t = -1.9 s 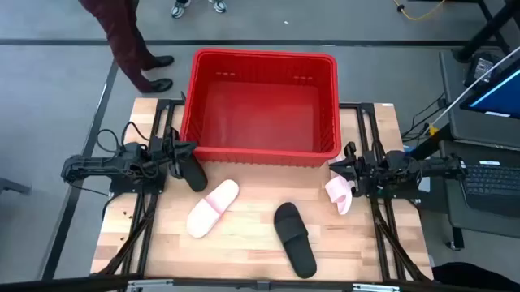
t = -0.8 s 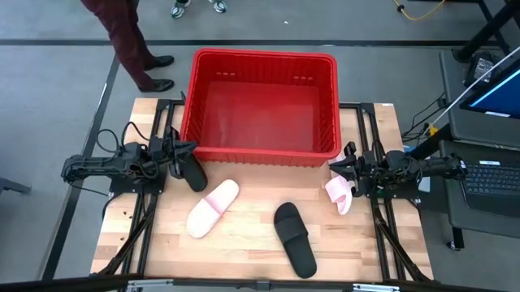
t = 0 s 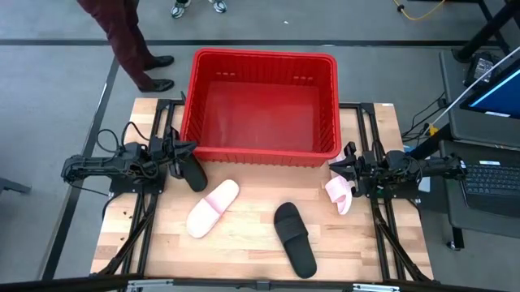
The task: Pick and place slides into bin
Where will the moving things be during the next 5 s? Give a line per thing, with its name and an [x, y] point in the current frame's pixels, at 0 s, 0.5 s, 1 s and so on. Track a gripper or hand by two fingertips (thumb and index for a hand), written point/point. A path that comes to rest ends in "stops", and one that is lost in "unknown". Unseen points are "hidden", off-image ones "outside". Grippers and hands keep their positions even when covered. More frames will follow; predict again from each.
robot's left gripper: [198, 144]/[198, 144] [198, 144]/[198, 144] [198, 144]/[198, 144] [198, 144]/[198, 144] [198, 144]/[198, 144] [197, 146]/[198, 147] [201, 154]/[201, 155] stops
robot's right gripper: [330, 168]/[330, 166] [330, 168]/[330, 166] [330, 168]/[330, 166] [330, 168]/[330, 165] [330, 168]/[330, 166] [330, 168]/[329, 166] [331, 172]/[330, 169] [330, 172]/[330, 170] [331, 172]/[330, 169] [333, 178]/[332, 176] [335, 178]/[334, 176]

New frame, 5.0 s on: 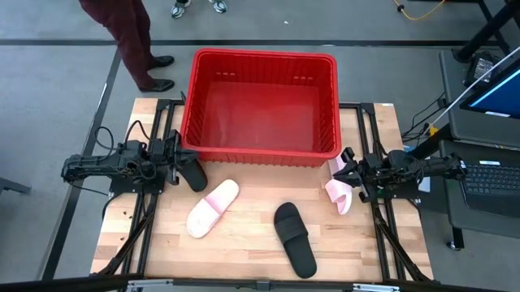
human hand: outside outside outside [126, 15]/[121, 25] [130, 7]/[126, 15] outside outside outside outside outside outside
robot's left gripper: [200, 154]/[200, 154] [200, 154]/[200, 154] [200, 154]/[200, 154] [200, 154]/[200, 154] [200, 154]/[200, 154] [200, 154]/[200, 154] [198, 151]/[197, 151] [191, 150]/[190, 150] [194, 162]/[194, 163] [190, 179]/[189, 179] [190, 179]/[190, 179]

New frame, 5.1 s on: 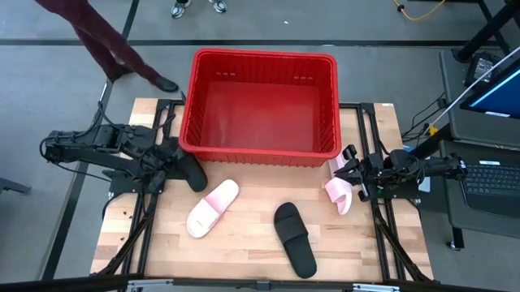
robot's left gripper: [190, 178]/[190, 179] [191, 177]/[191, 177] [193, 174]/[193, 174] [184, 174]/[184, 174] [178, 177]/[178, 177] [176, 173]/[177, 174] [175, 168]/[178, 176] [175, 163]/[181, 174] [177, 158]/[183, 168] [178, 160]/[184, 168] [181, 166]/[187, 175]

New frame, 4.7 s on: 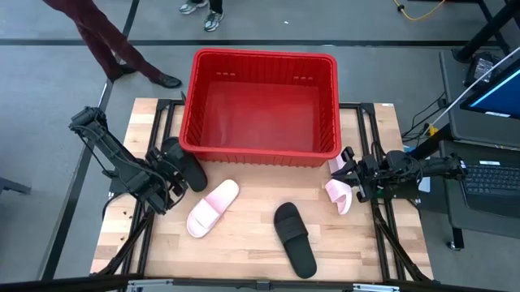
black slide sandal: [184, 164] [184, 164] [184, 164] [184, 164] [184, 164] [184, 164] [184, 164] [184, 164] [184, 169] [187, 189] [195, 201]
robot's left gripper: [179, 160]/[185, 168] [181, 166]/[187, 175] [180, 160]/[186, 167] [178, 157]/[184, 164] [176, 152]/[182, 158] [175, 150]/[181, 156] [177, 152]/[182, 157] [177, 152]/[180, 155] [178, 158]/[178, 158] [177, 172]/[178, 172] [190, 181]/[190, 181]

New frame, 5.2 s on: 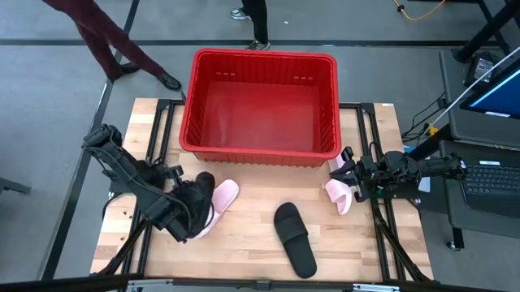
black slide sandal: [199, 204] [211, 198] [218, 195] [230, 191] [245, 159] [244, 133] [239, 116] [237, 112] stops
robot's left gripper: [197, 185]/[197, 185] [212, 182]/[212, 183] [219, 180]/[219, 180] [230, 174]/[230, 175] [245, 140]/[245, 140] [238, 113]/[238, 113] [235, 100]/[236, 100] [234, 95]/[234, 95] [234, 95]/[234, 95] [235, 95]/[235, 95] [238, 98]/[238, 98]
robot's right gripper: [330, 177]/[330, 174] [332, 176]/[331, 174] [339, 178]/[337, 176] [339, 177]/[337, 175] [347, 156]/[347, 153] [335, 143]/[336, 140] [307, 141]/[307, 138] [275, 120]/[276, 117] [250, 119]/[254, 108] [236, 119]/[240, 107] [239, 108]/[245, 97]

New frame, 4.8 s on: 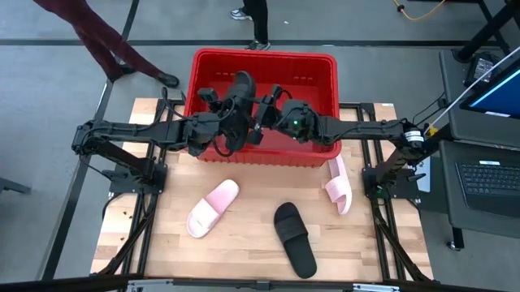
black slide sandal: [239, 112] [241, 113] [241, 111] [240, 110] [240, 110] [241, 106] stops

